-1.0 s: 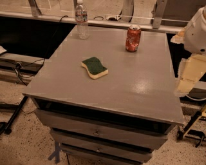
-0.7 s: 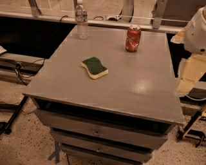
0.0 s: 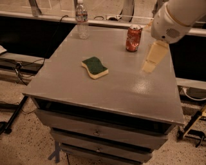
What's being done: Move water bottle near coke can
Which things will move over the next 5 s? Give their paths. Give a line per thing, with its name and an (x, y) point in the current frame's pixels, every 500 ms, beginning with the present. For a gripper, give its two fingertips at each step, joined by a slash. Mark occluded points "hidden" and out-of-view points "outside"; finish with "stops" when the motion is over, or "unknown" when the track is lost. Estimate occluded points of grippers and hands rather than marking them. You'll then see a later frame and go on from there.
clear plastic water bottle: (82, 20) (82, 20) (82, 20) (82, 20) (82, 20) (82, 20) (82, 20) (82, 20) (81, 20) (84, 16) (95, 15)
robot gripper with yellow fingers: (145, 73)/(143, 29) (113, 62)/(119, 22) (96, 55)/(102, 17) (88, 47)/(98, 13) (84, 39)/(96, 11) (80, 34)/(93, 11) (75, 31)/(89, 12) (70, 31)/(84, 13) (70, 25)/(79, 16) (76, 18)/(83, 12) (87, 16)/(94, 10)

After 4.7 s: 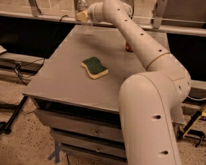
clear plastic water bottle: (85, 15) (100, 15) (115, 14) (127, 16) (134, 20) (141, 25) (143, 29) (142, 33) (142, 36) stops
robot gripper with yellow fingers: (78, 16)/(85, 11) (92, 15)/(99, 10) (107, 14)/(113, 8) (119, 16)/(124, 9) (126, 21)/(130, 14) (132, 26)/(137, 20) (134, 31)/(139, 24) (134, 35)/(139, 28) (133, 37)/(139, 30) (131, 40)/(144, 29) (127, 45)/(153, 27)

